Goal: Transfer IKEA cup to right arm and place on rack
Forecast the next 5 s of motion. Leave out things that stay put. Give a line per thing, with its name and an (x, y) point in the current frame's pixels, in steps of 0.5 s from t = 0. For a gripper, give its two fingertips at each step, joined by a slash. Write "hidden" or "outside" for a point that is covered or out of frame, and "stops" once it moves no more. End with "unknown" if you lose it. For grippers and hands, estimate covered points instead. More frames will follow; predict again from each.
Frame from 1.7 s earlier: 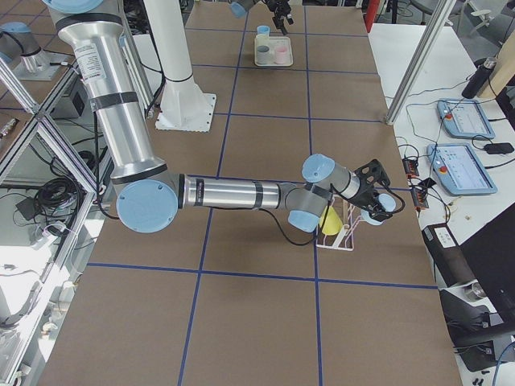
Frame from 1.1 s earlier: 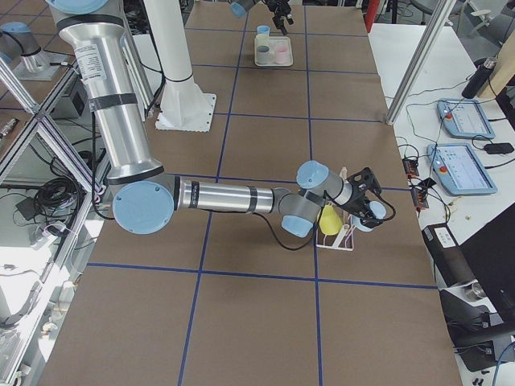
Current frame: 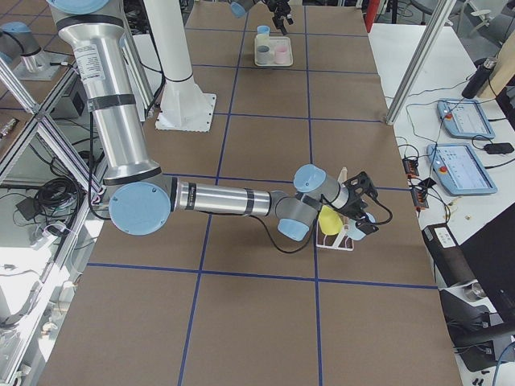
robot's left gripper: (286, 33)/(291, 23) (287, 31)/(292, 22) (284, 21)/(286, 19) (274, 17)/(272, 20) (277, 28)/(275, 32) (281, 34)/(278, 39) (284, 38)/(281, 43) (286, 42)/(284, 46) (284, 44)/(282, 49) (282, 47)/(281, 50) (285, 38)/(285, 39)
robot's right gripper: (366, 208)/(376, 229) (368, 189)/(378, 210) (359, 148)/(367, 172) (340, 108)/(342, 133) (333, 92)/(333, 117) (330, 85)/(329, 110) (330, 83)/(329, 108) (331, 81)/(330, 106) stops

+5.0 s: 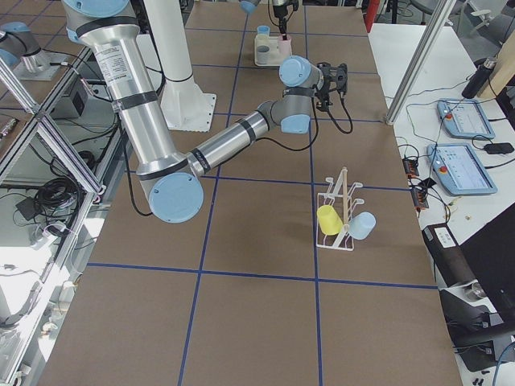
pink cup: (284, 45) (300, 37) (315, 30) (315, 22) (313, 18) (311, 20) (308, 22) (308, 25) (308, 27) stops
robot's left gripper: (285, 38)/(285, 38) (300, 27)/(300, 27) (313, 25)/(313, 25) (312, 24)/(312, 24) (306, 19)/(306, 19) (301, 22)/(301, 21) (300, 28)/(301, 28) (301, 32)/(302, 32) (300, 33)/(300, 33) stops
robot's right gripper: (331, 78)/(330, 103) (324, 72)/(323, 97) (313, 59)/(312, 82) (312, 34)/(308, 57) (312, 21)/(307, 44) (312, 17)/(308, 41) (312, 18)/(308, 42) stops

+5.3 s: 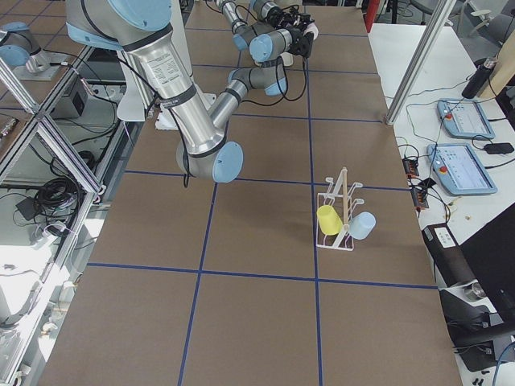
pink cup: (308, 31) (318, 34) (325, 60) (331, 104) (334, 143) (331, 170) (328, 181) (329, 185) (330, 187) (331, 189) (330, 194)
robot's left gripper: (292, 42)/(302, 27) (289, 44)/(301, 24) (288, 47)/(298, 28) (287, 49)/(294, 32) stops
robot's right gripper: (313, 21)/(310, 39) (320, 20)/(317, 37) (333, 46)/(330, 64) (339, 98)/(339, 116) (339, 140)/(341, 157) (334, 165)/(337, 181) (333, 174)/(335, 189) (333, 176)/(335, 191) (334, 178)/(337, 193) stops

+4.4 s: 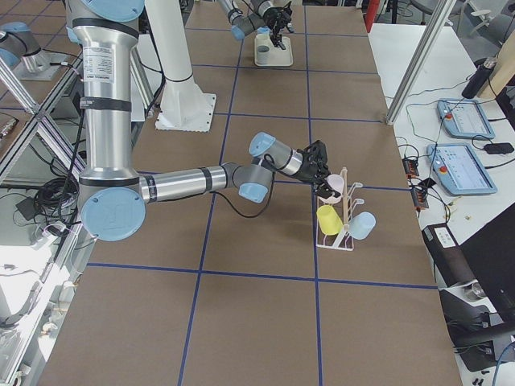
robot's left gripper: (285, 48)/(292, 32) (285, 48)/(292, 32) (285, 48)/(292, 33) (284, 48)/(289, 35) (289, 31)/(292, 25) (282, 14)/(281, 15) (276, 7)/(272, 13) (272, 8)/(267, 15) (270, 11)/(265, 19) (268, 18)/(262, 24) (268, 23)/(262, 29)
robot's right gripper: (336, 181)/(339, 195) (333, 181)/(336, 195) (329, 177)/(333, 195) (327, 165)/(333, 184) (323, 142)/(328, 164) (320, 116)/(322, 140) (320, 102)/(320, 126) (317, 99)/(318, 123) stops

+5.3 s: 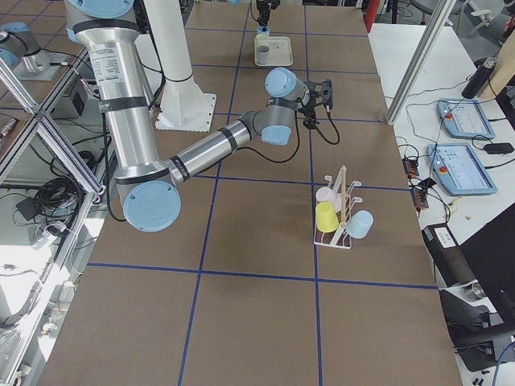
light blue cup: (263, 34) (275, 24) (286, 14) (301, 12) (316, 13) (315, 16) (314, 19) (311, 23) (309, 31) (307, 39) (305, 42)
robot's left gripper: (266, 28)/(264, 30) (266, 22)/(265, 23) (284, 8)/(284, 8) (306, 0)/(306, 1) (314, 9)/(314, 9) (312, 19)/(312, 19) (310, 21)/(311, 20) (306, 32)/(306, 31) (305, 40)/(305, 39) (301, 46)/(302, 46) (298, 49)/(298, 48)
robot's right gripper: (317, 99)/(317, 123) (317, 98)/(317, 121) (315, 95)/(316, 119) (315, 90)/(316, 113) (318, 72)/(317, 96) (316, 53)/(313, 77) (302, 43)/(299, 66) (300, 34)/(296, 57) (302, 33)/(298, 56) stops

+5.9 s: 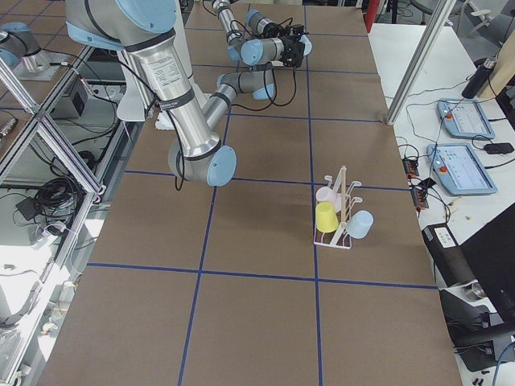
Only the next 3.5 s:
light blue cup: (301, 45) (302, 46) (302, 47) (305, 50) (325, 67) (345, 84) (356, 118) (365, 154)
robot's left gripper: (294, 49)/(295, 49) (294, 49)/(294, 49) (293, 50)/(295, 47) (288, 55)/(297, 35) (286, 50)/(295, 30) (293, 36)/(302, 18) (291, 28)/(296, 16) (290, 20)/(292, 13)
robot's right gripper: (307, 34)/(302, 56) (306, 34)/(302, 56) (307, 37)/(303, 53) (310, 37)/(306, 53) (329, 37)/(325, 55) (351, 73)/(348, 92) (361, 121)/(363, 137) (373, 153)/(378, 168)

